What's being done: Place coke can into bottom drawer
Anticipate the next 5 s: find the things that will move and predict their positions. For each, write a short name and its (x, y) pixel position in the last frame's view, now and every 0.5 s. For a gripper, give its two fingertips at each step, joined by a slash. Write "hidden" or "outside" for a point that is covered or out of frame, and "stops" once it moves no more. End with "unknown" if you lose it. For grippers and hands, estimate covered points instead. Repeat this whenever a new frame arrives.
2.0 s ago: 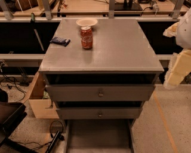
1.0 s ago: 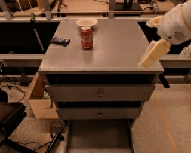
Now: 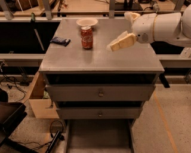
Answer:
robot gripper: (108, 48)/(126, 14) (108, 47)/(125, 15) (103, 42)/(121, 14) (97, 37)/(113, 14) (92, 37)/(106, 17) (87, 40)/(101, 22) (82, 44)/(95, 26) (79, 42)/(87, 29) (78, 39)/(83, 31) (78, 38)/(83, 31) (79, 36)/(83, 28)

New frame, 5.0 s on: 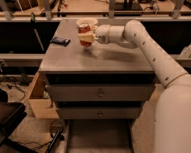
red coke can: (85, 35) (92, 32) (101, 38) (126, 73) (137, 93) (140, 105) (142, 117) (135, 128) (128, 138) (126, 141) (124, 140)
robot gripper: (79, 36)/(83, 28) (84, 33)/(90, 23) (94, 42)/(101, 27) (119, 75)/(127, 62) (129, 95)/(138, 82) (133, 107)/(141, 95) (136, 119)/(144, 108) (130, 131)/(133, 120) (124, 143)/(122, 131) (121, 146)/(120, 133) (119, 145)/(118, 132)

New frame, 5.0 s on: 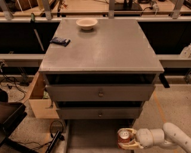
red coke can: (124, 140) (112, 134) (103, 131) (98, 130) (96, 130) (90, 131) (84, 135) (82, 136) (81, 138) (81, 140) (81, 142)
robot gripper: (119, 145)/(118, 132) (107, 139)/(107, 127) (99, 135)/(99, 125) (94, 134)/(94, 124) (92, 134)/(93, 124) (86, 136)/(87, 126) (80, 140)/(80, 130) (78, 141)/(79, 132) (78, 144)/(78, 131) (79, 148)/(79, 130) (80, 152)/(79, 129)

